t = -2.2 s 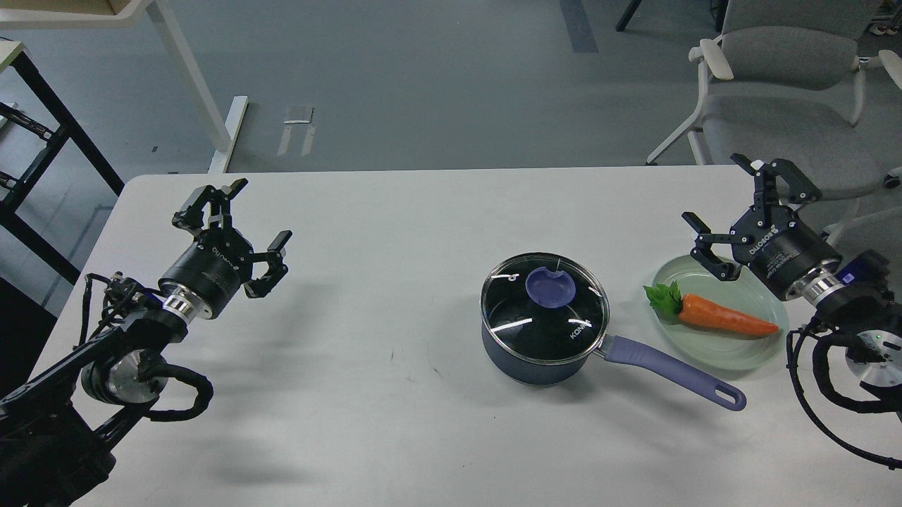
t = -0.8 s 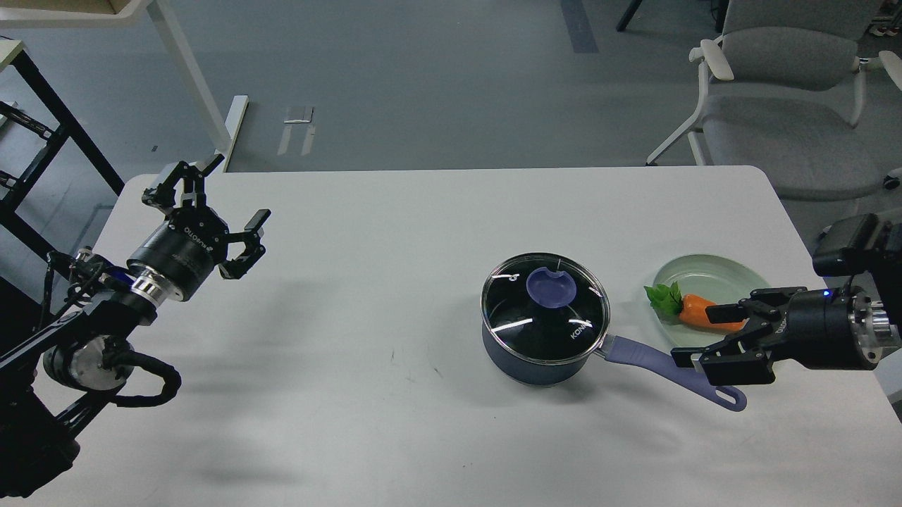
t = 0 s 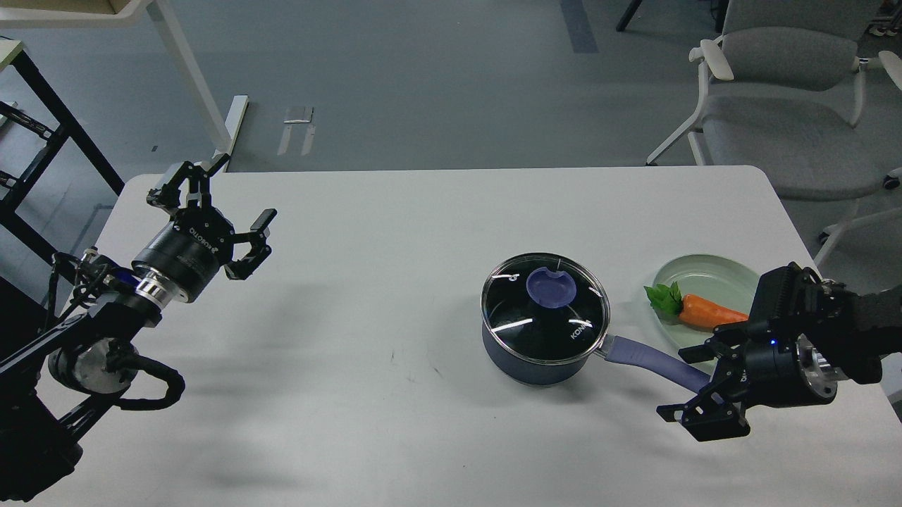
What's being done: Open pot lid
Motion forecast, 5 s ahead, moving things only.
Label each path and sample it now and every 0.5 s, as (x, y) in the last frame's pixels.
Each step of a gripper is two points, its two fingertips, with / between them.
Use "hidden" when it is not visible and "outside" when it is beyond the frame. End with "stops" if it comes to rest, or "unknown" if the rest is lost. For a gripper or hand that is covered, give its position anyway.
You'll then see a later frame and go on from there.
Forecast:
glass lid with blue knob: (545, 306) (545, 306) (545, 304) (545, 303) (546, 305) (548, 306) (548, 306) (549, 306) (555, 297) (534, 259) (404, 287)
robot's left gripper: (220, 157)/(265, 206) (227, 152)/(272, 203) (239, 136)/(278, 189) (404, 134)/(384, 148) (511, 293)/(489, 236) (546, 309)/(527, 249) (559, 319)/(540, 261) (568, 320)/(550, 268) (572, 303)/(565, 284) (537, 225)/(529, 204) (337, 253)/(325, 238)
robot's right gripper: (662, 411)/(681, 362) (665, 394)/(675, 368) (670, 388)/(676, 372) (669, 385)/(675, 369) (671, 389)/(677, 373) stops

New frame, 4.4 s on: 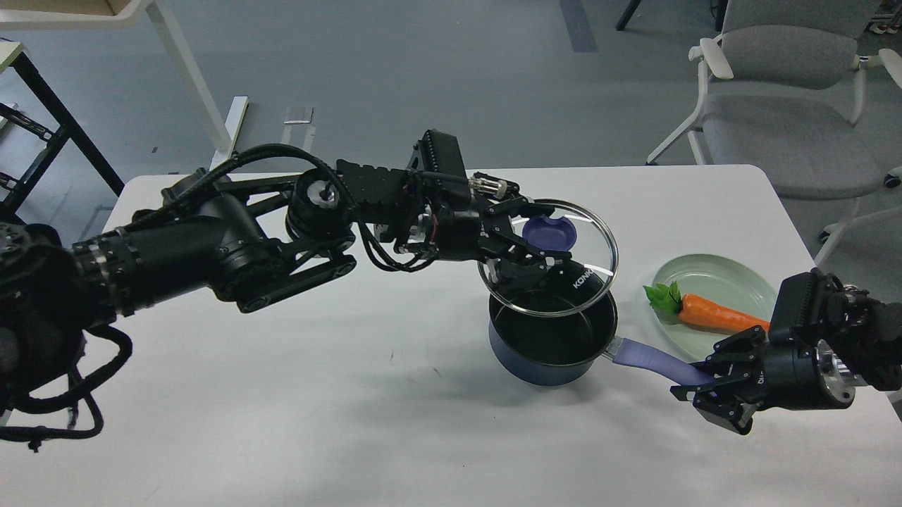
glass lid with blue knob: (548, 256) (419, 284) (289, 312) (259, 328) (251, 338) stops
blue saucepan: (567, 330) (569, 328) (571, 327) (570, 327) (570, 327) (564, 326) (551, 324) (539, 323) stops
robot's left gripper: (556, 239)/(548, 218) (346, 244)/(335, 228) (278, 298)/(265, 283) (256, 325)/(238, 306) (256, 345)/(221, 309) (263, 308)/(225, 277) (264, 298)/(225, 267) (267, 299)/(230, 268) (267, 289)/(228, 258) (231, 174)/(205, 197) (149, 105)/(172, 161)
robot's right gripper: (676, 393)/(683, 376) (678, 390)/(684, 373) (680, 391)/(687, 374) (680, 391)/(687, 374) (679, 391)/(685, 374) (676, 392)/(682, 375) (655, 387)/(662, 370) (644, 385)/(652, 364) (647, 388)/(670, 341) (656, 214)/(686, 213) (721, 67)/(702, 126)

